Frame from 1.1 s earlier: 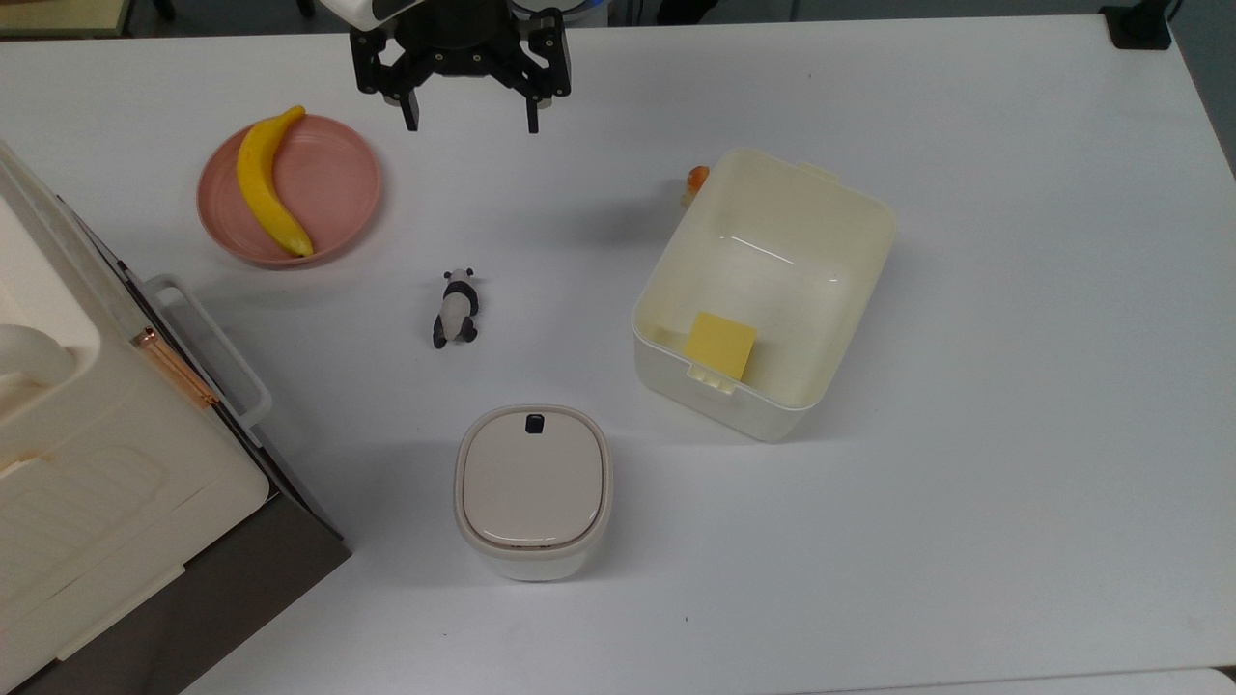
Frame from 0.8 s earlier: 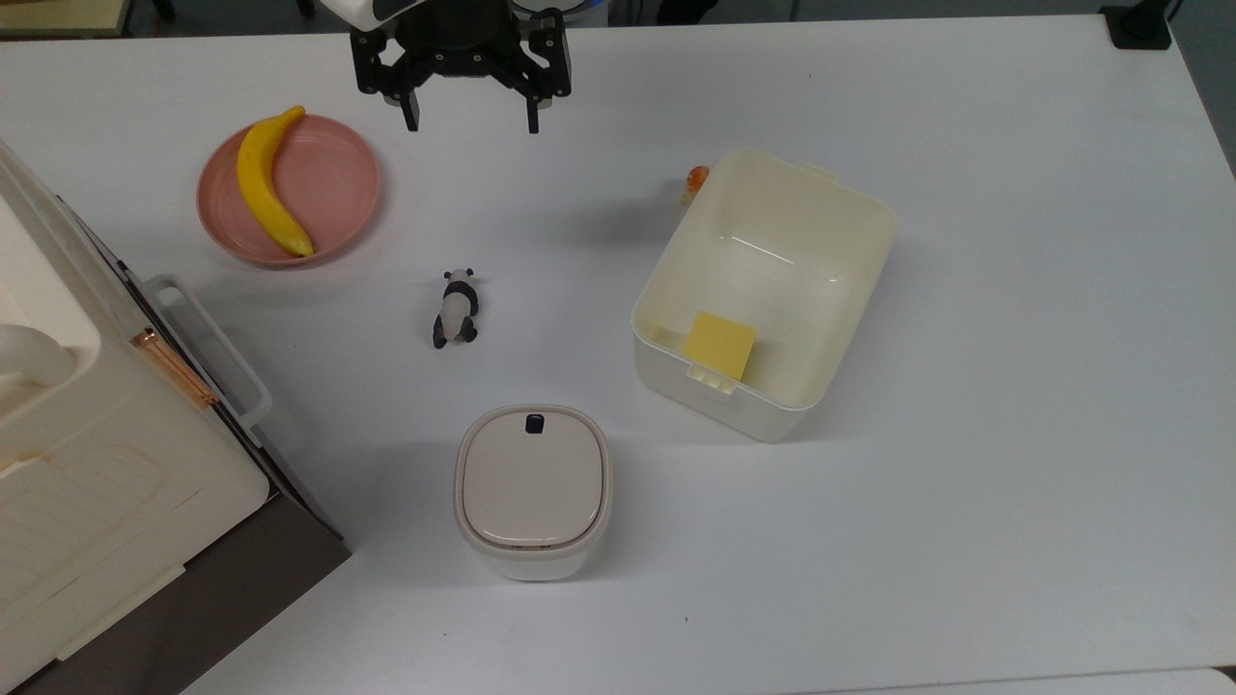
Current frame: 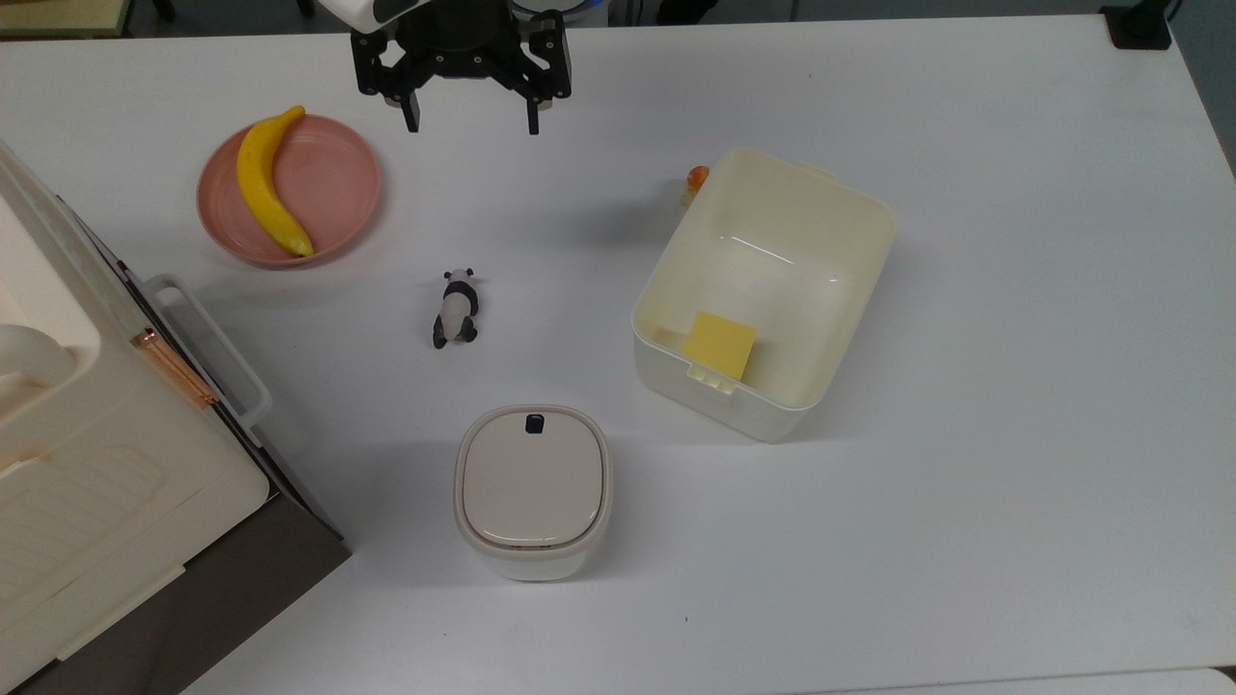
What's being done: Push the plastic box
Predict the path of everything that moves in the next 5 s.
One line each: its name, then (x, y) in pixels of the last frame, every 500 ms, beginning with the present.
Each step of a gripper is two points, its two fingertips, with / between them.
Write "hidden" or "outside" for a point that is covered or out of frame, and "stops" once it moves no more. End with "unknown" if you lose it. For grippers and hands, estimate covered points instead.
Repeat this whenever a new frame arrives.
translucent cream plastic box: (763, 295) (763, 295) (763, 295) (763, 295) (763, 295) (763, 295) (764, 296) (786, 309) (823, 330) (850, 347) (856, 353)
yellow block: (718, 347) (718, 347) (718, 347) (718, 347) (718, 347) (718, 347) (720, 348) (739, 357) (766, 373) (788, 390) (794, 396)
gripper: (419, 125)/(528, 126) (417, 125)/(526, 126) (423, 128)/(531, 129) (474, 152)/(568, 114) (536, 177)/(597, 110) (602, 224)/(643, 152) (643, 262)/(676, 192) (666, 280)/(704, 215) (700, 280)/(752, 226) (732, 306)/(784, 254) (699, 302)/(757, 251)

